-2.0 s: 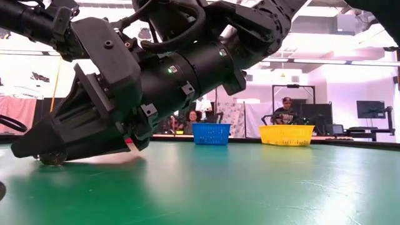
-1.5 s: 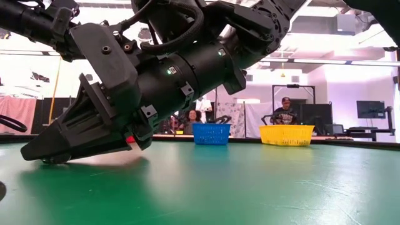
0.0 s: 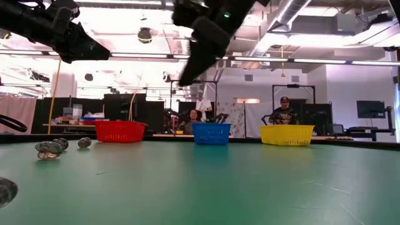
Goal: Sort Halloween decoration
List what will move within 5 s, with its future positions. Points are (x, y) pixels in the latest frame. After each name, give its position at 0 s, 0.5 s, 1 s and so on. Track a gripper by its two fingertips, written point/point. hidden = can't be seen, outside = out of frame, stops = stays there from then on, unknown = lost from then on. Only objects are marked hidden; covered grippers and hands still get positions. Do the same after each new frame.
small silver skull: (49, 150) (49, 150) (49, 150) (49, 150) (49, 150) (49, 150) (49, 150) (49, 150) (76, 150) (88, 150) (98, 149)
robot's right gripper: (177, 84)/(178, 84) (225, 73)/(228, 74) (214, 101)/(219, 102) (209, 105)/(218, 108) (189, 79)/(194, 85) (140, 61)/(146, 72) (50, 82)/(67, 89) outside/(32, 125) (5, 164)/(39, 162) (16, 202)/(40, 198) (35, 198)/(38, 197)

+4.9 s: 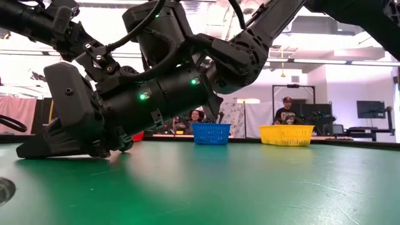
small silver skull: (98, 149) (97, 149) (101, 149) (101, 149) (101, 149) hidden hidden hidden hidden hidden (209, 116)
robot's right gripper: (35, 199)/(39, 198) (30, 166)/(43, 167) (52, 118)/(72, 125) (92, 174)/(110, 171) (107, 183)/(121, 181) (115, 183)/(121, 182) (104, 156)/(111, 155) (138, 116)/(143, 116) (186, 96)/(190, 96) (205, 109)/(209, 110) (204, 109)/(212, 111)

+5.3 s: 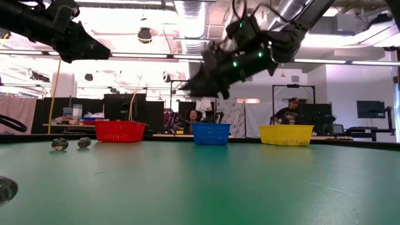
robot's right gripper: (183, 89)/(189, 96) (154, 44)/(161, 52) (102, 78)/(114, 82) (69, 113)/(86, 114) (73, 119)/(90, 120) (77, 125)/(94, 126) (80, 125)/(96, 126) (75, 114)/(92, 117) (74, 112)/(91, 115) (72, 111)/(89, 115) (68, 106)/(84, 109)

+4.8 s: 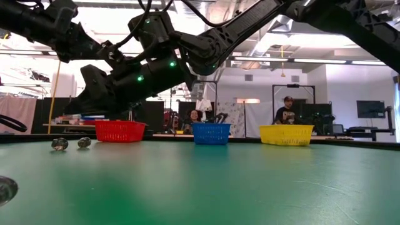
robot's right gripper: (68, 110)/(84, 112) (73, 114)/(87, 117) (71, 116)/(84, 119) (74, 134)/(89, 136) (79, 148)/(95, 150) (89, 155)/(96, 155) (88, 137)/(95, 137) (153, 95)/(158, 96) (198, 118)/(203, 118) (205, 123)/(213, 122) (190, 59)/(196, 62)

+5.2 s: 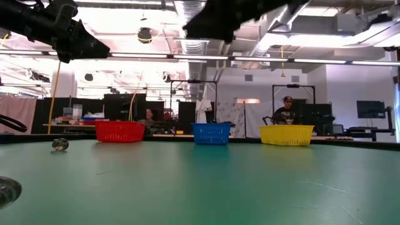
robot's right gripper: (183, 29)/(186, 36) (96, 38)/(109, 46) (31, 97)/(60, 101) (42, 141)/(68, 140) (43, 166)/(67, 163) (51, 160)/(62, 160) (92, 100)/(98, 100) (161, 79)/(164, 79) (225, 61)/(226, 61) (220, 72)/(223, 73) (215, 115)/(219, 116)

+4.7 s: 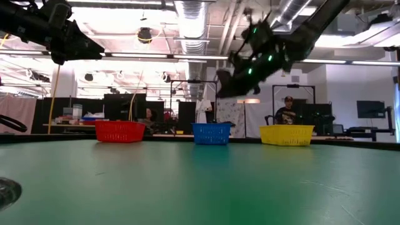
robot's right gripper: (217, 95)/(220, 96) (209, 112)/(216, 113) (193, 93)/(201, 97) (179, 28)/(182, 40) (167, 4)/(168, 25) (117, 48)/(123, 70) outside outside outside/(72, 40) outside outside

